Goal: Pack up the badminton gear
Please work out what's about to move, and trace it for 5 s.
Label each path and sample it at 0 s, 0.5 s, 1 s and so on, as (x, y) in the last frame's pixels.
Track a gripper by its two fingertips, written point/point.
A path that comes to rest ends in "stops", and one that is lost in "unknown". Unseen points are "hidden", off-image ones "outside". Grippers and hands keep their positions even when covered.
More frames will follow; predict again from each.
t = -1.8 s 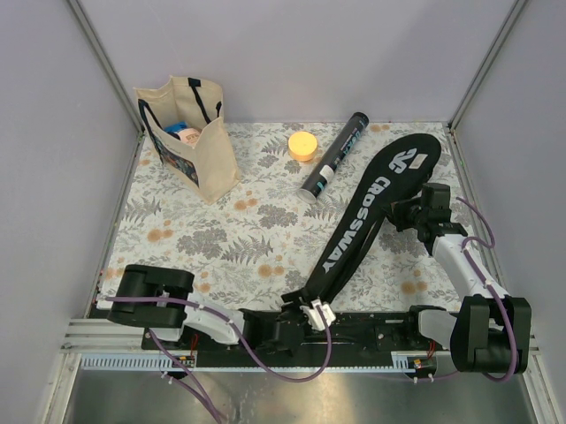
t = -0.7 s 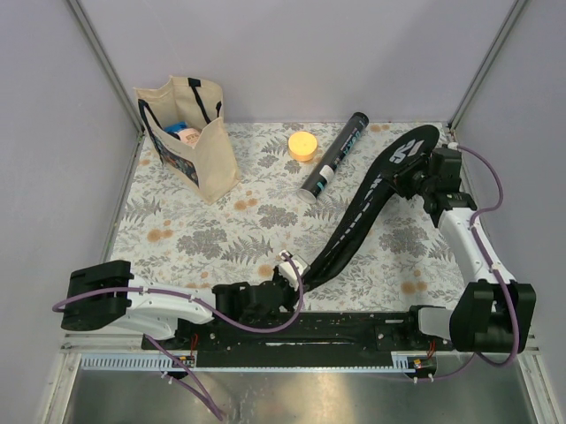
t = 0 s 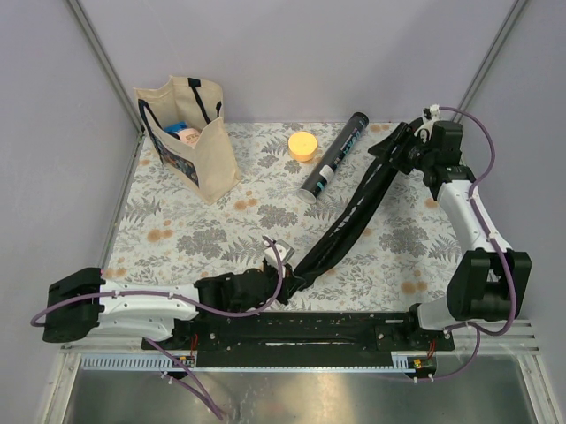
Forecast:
robot's right gripper: (370, 150)/(383, 158) (388, 131)/(402, 135) (429, 125)/(438, 129) (422, 134)/(424, 139) (419, 135)/(419, 140) (418, 136)/(417, 141) (414, 136)/(414, 140) (414, 137)/(413, 140) (413, 139)/(413, 140) (410, 139)/(410, 140) (406, 143)/(406, 143)

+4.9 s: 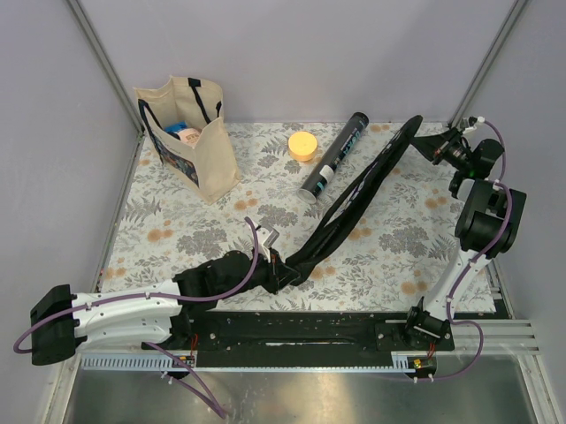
black Crossway racket bag: (353, 202) (351, 199) (355, 192) (360, 185) (365, 180) (370, 183) (370, 185) (370, 186) (372, 187) stops
robot's left gripper: (298, 272)/(299, 273) (296, 267)/(297, 268) (297, 261)/(299, 261) (301, 255)/(303, 256) (299, 252)/(304, 254) (287, 249)/(302, 261) (281, 252)/(294, 271) (283, 242)/(296, 260) (291, 250)/(292, 251) (294, 248)/(295, 249) (296, 251)/(297, 252)
robot's right gripper: (410, 139)/(410, 139) (386, 160)/(386, 160) (357, 203)/(357, 203) (329, 239)/(329, 239) (306, 252)/(306, 252) (310, 252)/(310, 252) (313, 249)/(313, 249) (315, 250)/(315, 250) (313, 253)/(313, 253) (296, 263)/(296, 263) (301, 258)/(312, 255)

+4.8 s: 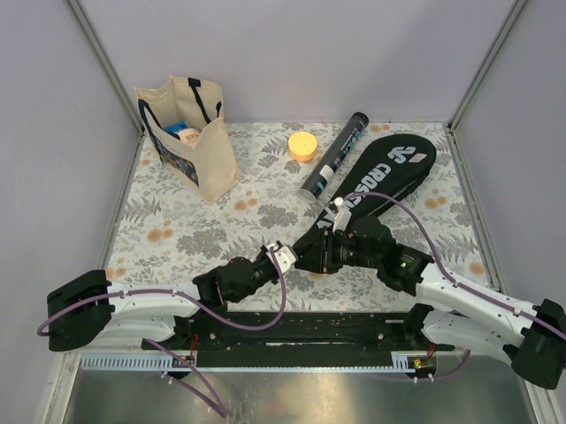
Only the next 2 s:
black Crossway racket bag: (373, 188) (374, 193) (375, 202) stops
robot's left gripper: (295, 249)/(296, 250) (295, 256)/(299, 262) (283, 239)/(304, 266) (256, 204)/(287, 225) (233, 208)/(263, 224)
robot's right gripper: (296, 264)/(298, 264) (317, 245)/(336, 240) (343, 238)/(370, 234) (364, 233)/(393, 230) (373, 228)/(403, 227)

